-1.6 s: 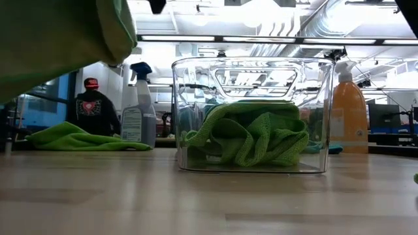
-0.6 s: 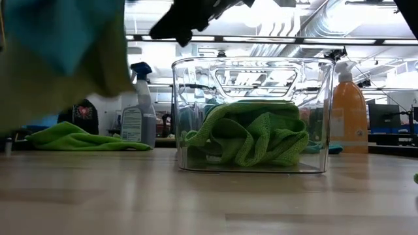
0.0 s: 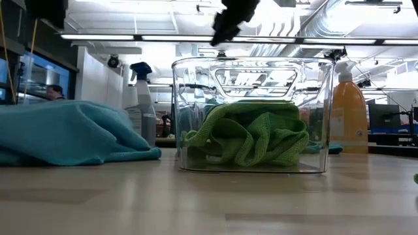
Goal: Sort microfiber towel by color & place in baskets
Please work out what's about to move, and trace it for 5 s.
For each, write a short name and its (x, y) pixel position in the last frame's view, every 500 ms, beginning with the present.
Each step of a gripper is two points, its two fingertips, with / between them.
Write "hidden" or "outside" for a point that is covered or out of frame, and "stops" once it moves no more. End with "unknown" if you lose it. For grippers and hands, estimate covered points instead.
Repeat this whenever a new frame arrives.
teal microfiber towel: (72, 135) (72, 135) (72, 135) (83, 112) (102, 74) (121, 36) (188, 20) (215, 28) (233, 43) (222, 69) (211, 94)
robot's left gripper: (62, 29)/(62, 12) (59, 87)/(61, 82) (54, 109)/(62, 107) (35, 114)/(44, 111) (56, 107)/(57, 107) outside outside outside outside (238, 38)/(238, 38) (220, 98)/(220, 98)
robot's right gripper: (218, 35)/(213, 44) (259, 45)/(252, 56) (264, 40)/(262, 55) (258, 36)/(257, 50) (255, 35)/(253, 49) (251, 6)/(248, 23) outside outside outside outside outside

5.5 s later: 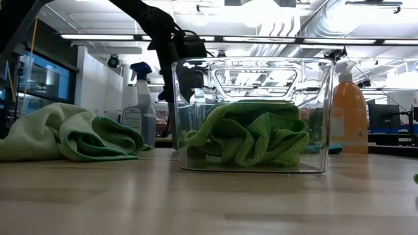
teal microfiber towel: (199, 119) (199, 119) (201, 118) (208, 113) (208, 122) stops
teal microfiber towel: (315, 147) (315, 147) (315, 147) (315, 147) (315, 147) (315, 147) (315, 147) (315, 147) (313, 144) (311, 139) (288, 108)
robot's left gripper: (186, 118)/(186, 118) (204, 123)/(204, 123) (204, 109)/(209, 106) (199, 63)/(204, 56) (190, 31)/(194, 22) (167, 19)/(171, 6) (163, 14)/(167, 1) (163, 15)/(167, 2) (162, 18)/(166, 5) stops
robot's right gripper: outside outside outside outside (294, 49)/(301, 55) (302, 108)/(314, 114) (291, 118)/(302, 121) (287, 134)/(299, 138) (287, 138)/(296, 141) (290, 127)/(290, 127) (279, 65)/(279, 65)

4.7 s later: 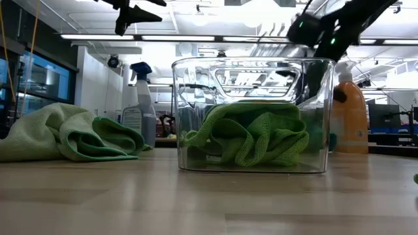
teal microfiber towel: (310, 136) (273, 89) (244, 68) (241, 84) (254, 90) (259, 91) (248, 101) hidden hidden hidden hidden
robot's right gripper: (292, 108)/(292, 108) (270, 28)/(270, 28) (246, 16)/(246, 16) (254, 55)/(254, 55) (262, 50)/(262, 50) (251, 54)/(251, 54) (240, 78)/(240, 78) (240, 102)/(240, 102) (242, 133)/(244, 133) (237, 122)/(247, 125) (244, 87)/(254, 93)

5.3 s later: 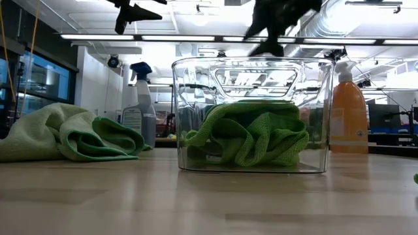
bright green microfiber towel: (82, 139) (82, 139) (82, 139) (82, 139) (82, 139) (86, 133) (108, 101) (130, 69) (205, 25) (218, 25) (218, 41)
robot's left gripper: (162, 16)/(166, 3) (162, 16)/(166, 3) (128, 47)/(136, 41) (75, 108)/(84, 110) (74, 128)/(83, 132) (74, 146)/(81, 150) (80, 133)/(80, 133) (119, 34)/(119, 34) outside outside outside
robot's right gripper: (243, 43)/(248, 58) outside outside outside outside/(262, 7) outside/(263, 7) outside/(264, 8) outside/(260, 3) outside/(258, 2) outside outside

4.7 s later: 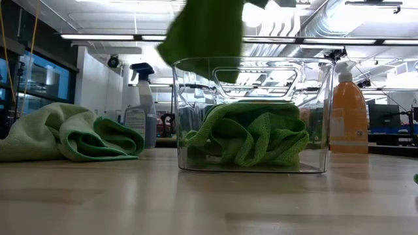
bright green microfiber towel: (208, 34) (225, 45) (242, 56) (249, 82) (249, 103) (245, 112) (245, 112) (247, 105) stops
robot's left gripper: outside outside (212, 23)/(212, 23) (233, 46)/(233, 46) (238, 96)/(238, 96) (235, 137)/(235, 137) (231, 136)/(232, 135) (231, 102)/(232, 96) (220, 72)/(222, 64) (215, 18)/(219, 6) (171, 8)/outside

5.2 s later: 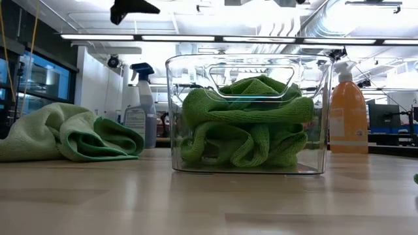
pale green microfiber towel: (71, 134) (71, 134) (71, 134) (71, 134) (71, 137) (71, 139) (71, 140) (71, 140) (74, 122) (91, 93) (150, 35)
robot's left gripper: (160, 11)/outside (117, 8)/outside (76, 77)/(82, 70) (76, 102)/(85, 98) (78, 117)/(88, 116) (74, 138)/(83, 140) (72, 153)/(80, 158) (75, 155)/(78, 158) (89, 135)/(89, 135) (106, 62)/(106, 62) outside
robot's right gripper: outside outside/(253, 8) outside/(268, 15) (268, 0)/(274, 20) (271, 3)/(277, 23) stops

